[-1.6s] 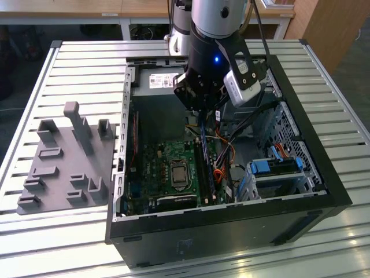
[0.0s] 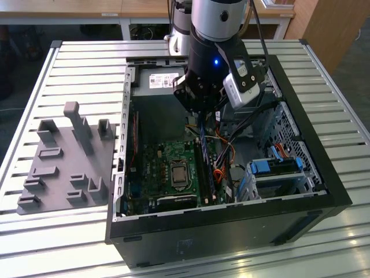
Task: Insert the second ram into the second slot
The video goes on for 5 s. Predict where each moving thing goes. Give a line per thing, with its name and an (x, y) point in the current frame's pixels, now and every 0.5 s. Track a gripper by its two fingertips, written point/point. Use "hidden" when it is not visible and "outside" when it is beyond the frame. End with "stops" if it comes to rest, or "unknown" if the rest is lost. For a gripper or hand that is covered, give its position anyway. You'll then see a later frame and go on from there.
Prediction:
blue RAM stick: (202, 131) (202, 132) (202, 132) (202, 132) (202, 133) (201, 134) (201, 136) (201, 138) (201, 140) (201, 142) (201, 143)
black robot gripper: (199, 126)/(204, 126) (199, 126)/(204, 126) (199, 127)/(204, 127) (199, 127)/(203, 127) (199, 127)/(203, 127) (199, 129)/(203, 129) (198, 131)/(203, 131) (198, 133)/(203, 133) (198, 135)/(203, 135) (198, 137)/(203, 137) (198, 139)/(203, 139)

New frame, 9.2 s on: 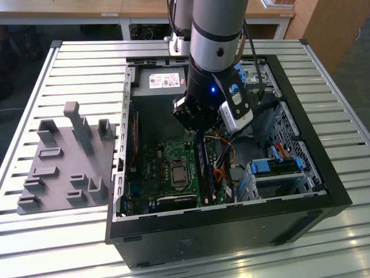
blue RAM stick: (201, 147) (201, 148) (201, 148) (201, 148) (201, 150) (201, 151) (200, 152) stops
black robot gripper: (198, 142)/(202, 142) (198, 143)/(202, 143) (198, 143)/(202, 143) (198, 144)/(202, 144) (198, 145)/(202, 145) (198, 147)/(202, 147) (198, 148)/(202, 148) stops

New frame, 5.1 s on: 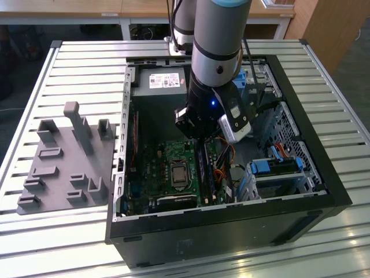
blue RAM stick: (201, 155) (201, 156) (202, 158) (202, 159) (202, 161) (202, 162) (202, 163) (202, 164) stops
black robot gripper: (198, 151)/(202, 151) (198, 152)/(203, 152) (199, 154)/(203, 154) (200, 155)/(204, 155) (200, 157)/(204, 157) (200, 158)/(204, 158) (200, 159)/(204, 159) (200, 160)/(204, 160) stops

